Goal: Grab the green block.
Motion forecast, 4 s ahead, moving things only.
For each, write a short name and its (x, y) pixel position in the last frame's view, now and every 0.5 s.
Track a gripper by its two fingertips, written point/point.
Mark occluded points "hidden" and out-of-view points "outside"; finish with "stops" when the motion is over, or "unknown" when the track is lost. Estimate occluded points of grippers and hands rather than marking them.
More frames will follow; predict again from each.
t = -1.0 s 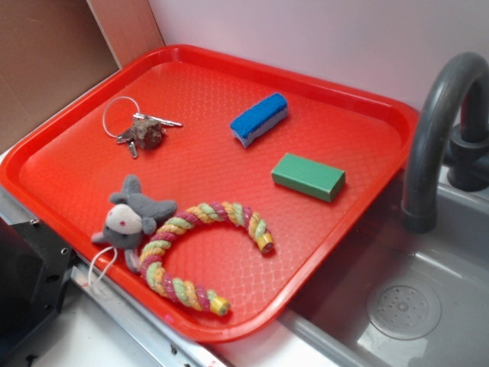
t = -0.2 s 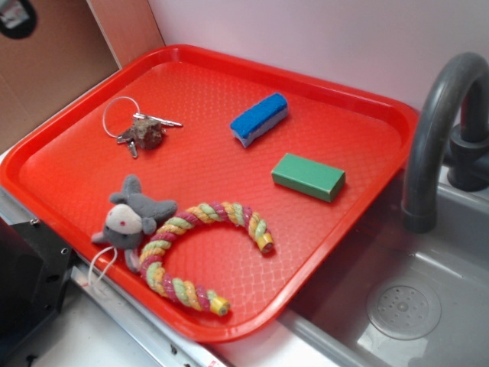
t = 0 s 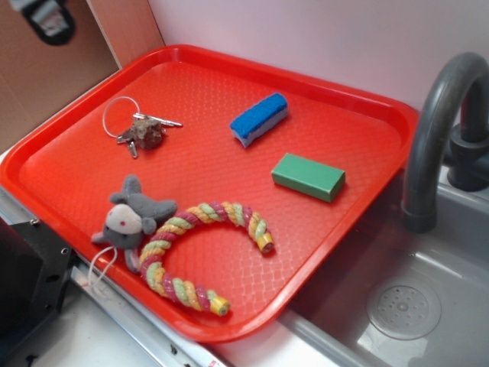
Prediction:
green block: (308, 177) (308, 177) (308, 177) (308, 177) (308, 177) (306, 178) (299, 188) (232, 125) (125, 15)
robot's right gripper: (64, 1)/(81, 33) (192, 22)/(182, 65) (277, 69)/(250, 107) (311, 122)/(277, 159) (321, 162)/(291, 200) (342, 187)/(321, 219) (341, 201)/(323, 233) (267, 111)/(269, 138) outside/(160, 8)

